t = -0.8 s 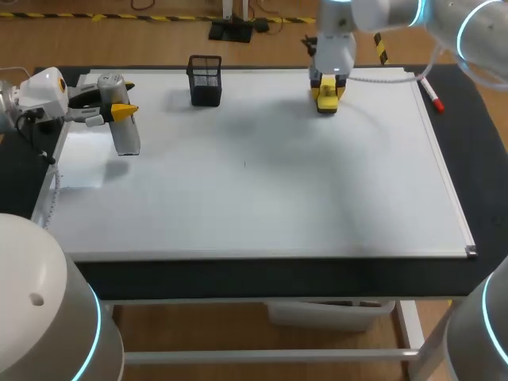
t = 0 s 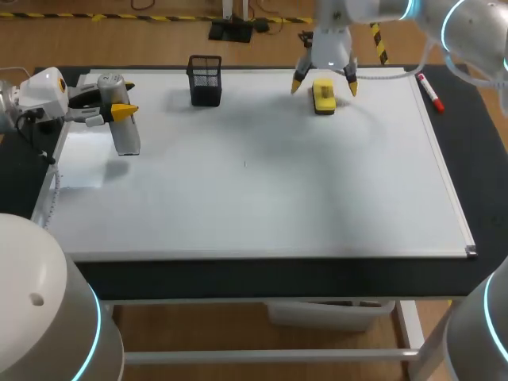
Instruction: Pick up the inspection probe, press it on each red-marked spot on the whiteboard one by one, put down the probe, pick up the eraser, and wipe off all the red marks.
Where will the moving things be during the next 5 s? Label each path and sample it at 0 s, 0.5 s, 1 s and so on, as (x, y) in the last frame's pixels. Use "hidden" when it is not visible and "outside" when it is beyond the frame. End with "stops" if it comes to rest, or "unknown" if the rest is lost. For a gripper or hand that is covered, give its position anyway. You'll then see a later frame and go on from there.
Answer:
silver cylindrical probe: (120, 115) (120, 115) (120, 115) (120, 115) (120, 115) (121, 116) (133, 87) (160, 48) (178, 37) (196, 25) (198, 28)
robot's left gripper: (128, 95) (128, 95) (128, 95) (128, 95) (128, 95) (131, 96) (145, 68) (170, 31) (196, 10) (207, 6) (208, 8)
robot's right gripper: (325, 94) (335, 87) (353, 73) (375, 54) (388, 41) stops

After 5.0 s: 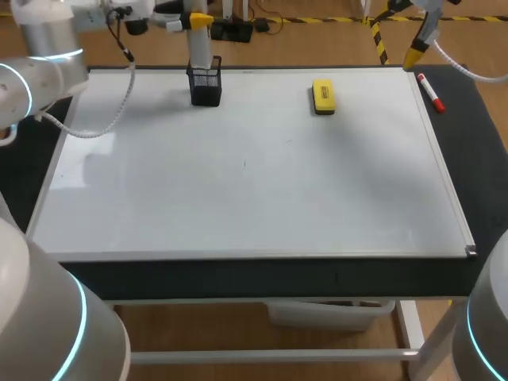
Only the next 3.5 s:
silver cylindrical probe: (198, 28) (202, 33) (202, 37) (203, 44) (203, 53) (203, 58) (204, 61) (205, 64)
robot's left gripper: (208, 8) (211, 11) (211, 16) (212, 24) (212, 34) (213, 38) (214, 43) (210, 45)

